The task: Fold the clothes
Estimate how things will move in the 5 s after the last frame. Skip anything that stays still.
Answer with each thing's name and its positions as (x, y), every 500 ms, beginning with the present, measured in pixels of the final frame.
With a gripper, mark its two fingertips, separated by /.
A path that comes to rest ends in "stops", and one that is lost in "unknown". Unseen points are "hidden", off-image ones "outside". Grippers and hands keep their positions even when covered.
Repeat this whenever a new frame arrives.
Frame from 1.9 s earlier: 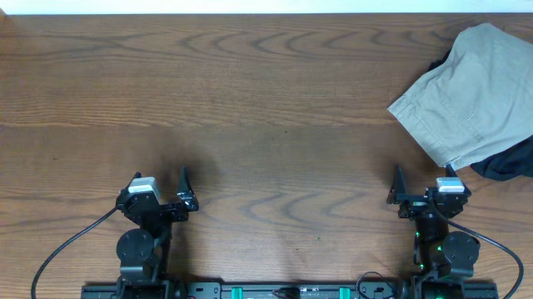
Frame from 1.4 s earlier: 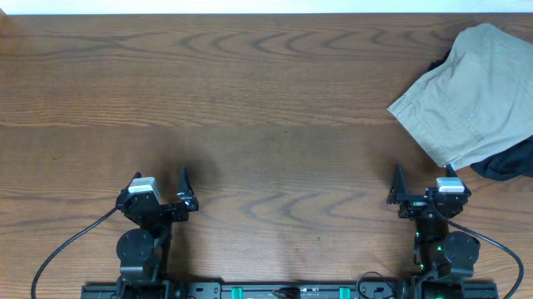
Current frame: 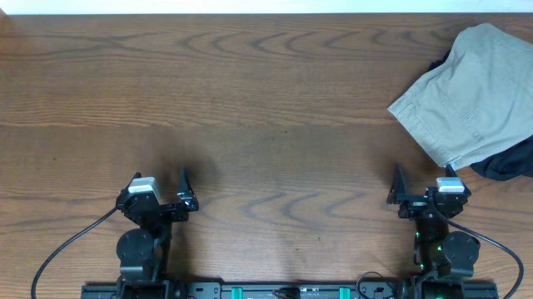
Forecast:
robot's right gripper: (397, 166)/(445, 166) (397, 166)/(445, 166) (397, 166)/(445, 166) (376, 172)/(413, 165) (375, 199)/(390, 167) (387, 160)/(417, 161) (424, 145)/(466, 166) (464, 158)/(497, 190) (464, 145)/(492, 178) (457, 148)/(483, 179) (447, 145)/(472, 174)

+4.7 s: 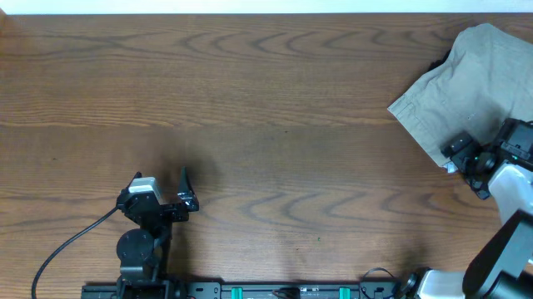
grey-green shorts: (475, 96) (475, 96) (475, 96) (469, 92) (463, 89) (451, 91) (414, 113) (358, 126) (308, 123) (300, 127) (289, 135)
robot's right gripper: (451, 149)/(477, 179) (445, 144)/(469, 171) (448, 149)/(457, 160) (453, 140)/(453, 140) (441, 111)/(441, 111) (371, 104)/(371, 104) (302, 100)/(302, 100) (259, 111)/(259, 111) (203, 104)/(219, 109) (198, 91)/(226, 93) (264, 89)/(305, 93)

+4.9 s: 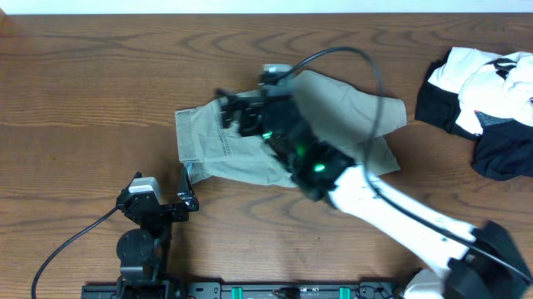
robot's left gripper: (143, 173)/(185, 169) (143, 173)/(185, 169) (143, 173)/(185, 169) (186, 175)/(215, 177) (203, 184)/(227, 184) stops
robot's right gripper: (230, 90)/(270, 90) (336, 100)/(371, 111) (378, 122)/(412, 145) (385, 119)/(419, 144) (384, 118)/(416, 140) (397, 116)/(423, 145) (383, 114)/(402, 141) (383, 116)/(395, 134) (383, 125)/(390, 134) (386, 125)/(386, 125) (389, 151)/(389, 151)

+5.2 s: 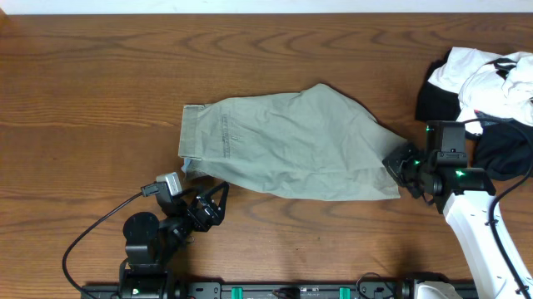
grey-green shorts: (292, 145) (291, 157) (291, 157) (291, 157) (292, 158) (293, 159) (293, 159) (294, 159) (294, 159) (293, 160) (281, 166)
robot's left gripper: (203, 186)/(228, 185) (198, 184)/(225, 183) (198, 175)/(224, 177) (204, 175)/(223, 174) (201, 190)/(218, 176) (204, 202)/(212, 176) (206, 181)/(226, 155) (213, 176)/(232, 147) (213, 168)/(229, 146) (218, 156)/(218, 156) (208, 147)/(209, 147)
robot's right gripper: (388, 165)/(388, 165) (386, 191)/(386, 191) (386, 185)/(386, 185) (376, 191)/(376, 191) (388, 199)/(414, 227) (387, 195)/(416, 227) (387, 190)/(416, 222) (386, 190)/(416, 222) (386, 191)/(417, 222) (384, 194)/(417, 222) (358, 181)/(385, 208)

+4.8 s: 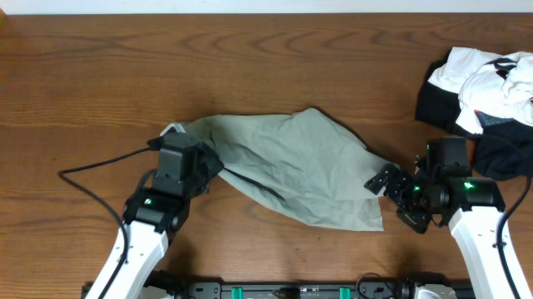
grey-green shorts: (289, 164) (270, 169) (268, 171) (268, 171) (268, 171) (269, 170) (268, 158) (264, 153) (260, 149) (264, 150) (273, 163)
robot's left gripper: (212, 152)/(213, 152) (199, 145)/(199, 145) (200, 147)/(201, 147) (200, 147)/(201, 147) (200, 147)/(201, 147) (200, 147)/(201, 147) (195, 147)/(196, 146) (191, 148)/(192, 147) (193, 148)/(194, 148) (197, 139)/(198, 139) (190, 144)/(191, 143)
robot's right gripper: (366, 185)/(396, 212) (348, 190)/(379, 201) (306, 216)/(339, 193) (297, 232)/(325, 201) (299, 240)/(321, 208) (298, 218)/(319, 188) (309, 198)/(334, 173) (315, 186)/(333, 171) (340, 167)/(340, 167) (357, 141)/(357, 141) (375, 152)/(375, 152)

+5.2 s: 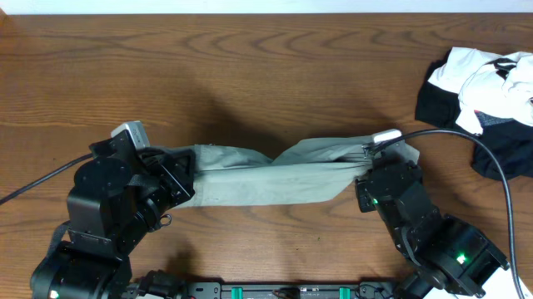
grey-green shorts: (273, 172) (275, 170) (269, 183) (245, 161) (238, 151) (238, 149) (238, 149) (238, 149) (238, 147) (239, 143) (242, 135)
robot's left gripper: (191, 152)/(192, 152) (197, 153)/(197, 152) (198, 173)/(199, 172) (176, 126)/(178, 124) (162, 115)/(194, 92) (139, 144)/(179, 121) (153, 153)/(190, 133) (160, 158)/(196, 140) (162, 159)/(198, 142) (159, 155)/(195, 140) (149, 152)/(184, 135)
robot's right gripper: (372, 158)/(372, 158) (367, 160)/(367, 160) (361, 174)/(361, 174) (357, 127)/(370, 130) (342, 122)/(365, 124) (330, 153)/(358, 153) (309, 190)/(332, 195) (289, 208)/(312, 214) (291, 208)/(302, 211) (326, 184)/(326, 184) (351, 144)/(351, 144)

